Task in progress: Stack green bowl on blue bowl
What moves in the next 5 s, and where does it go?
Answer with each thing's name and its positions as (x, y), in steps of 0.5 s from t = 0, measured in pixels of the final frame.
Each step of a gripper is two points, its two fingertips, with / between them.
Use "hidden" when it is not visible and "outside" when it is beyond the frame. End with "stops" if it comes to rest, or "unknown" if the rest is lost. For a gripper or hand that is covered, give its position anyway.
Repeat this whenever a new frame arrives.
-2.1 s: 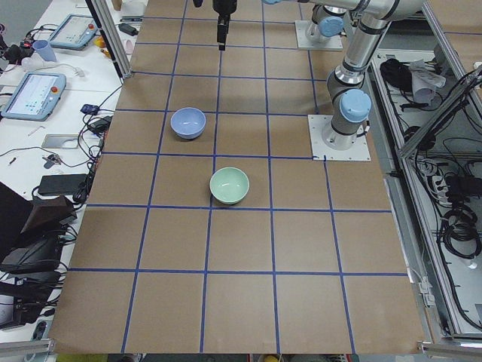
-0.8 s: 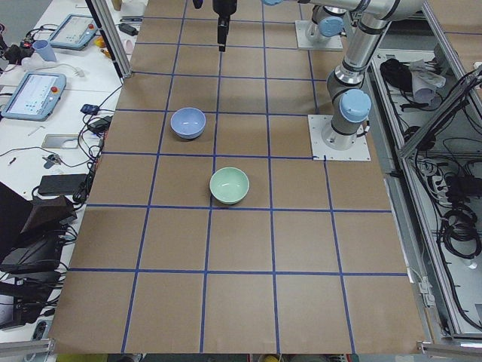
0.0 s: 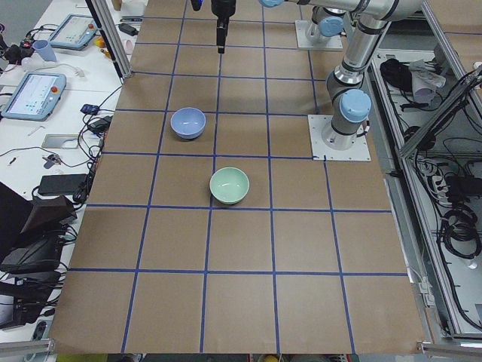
robot's left gripper: (221, 54)/(224, 38) (216, 81)/(218, 63) (209, 115)/(213, 95) (211, 152)/(215, 131) (218, 181)/(221, 158) (223, 199)/(225, 176) (226, 210)/(228, 188) (227, 215)/(230, 193) (227, 214)/(231, 194) (229, 211)/(231, 197) (233, 206)/(233, 203)

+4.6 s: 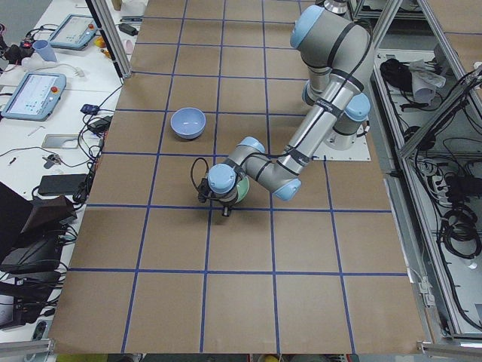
green bowl: (230, 186) (232, 186) (233, 185) (231, 181) (221, 167) (211, 153) (200, 137) (189, 120) (180, 105) (181, 110) (184, 114)
robot's left gripper: (230, 209)/(232, 200) (233, 206)/(233, 203) (232, 205)/(232, 202) (231, 203)/(231, 200) (229, 196)/(229, 193) (218, 180)/(218, 178) (201, 151)/(200, 149) (190, 132)/(189, 130) (183, 125)/(183, 123) (185, 130)/(185, 128) (188, 132)/(188, 130)

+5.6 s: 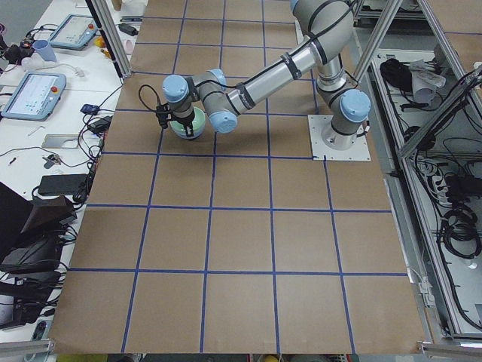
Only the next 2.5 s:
robot's left gripper: (191, 134)/(190, 128) (193, 131)/(189, 112) (201, 106)/(199, 89) (214, 77)/(213, 61) (222, 62)/(223, 46) (224, 57)/(225, 42)

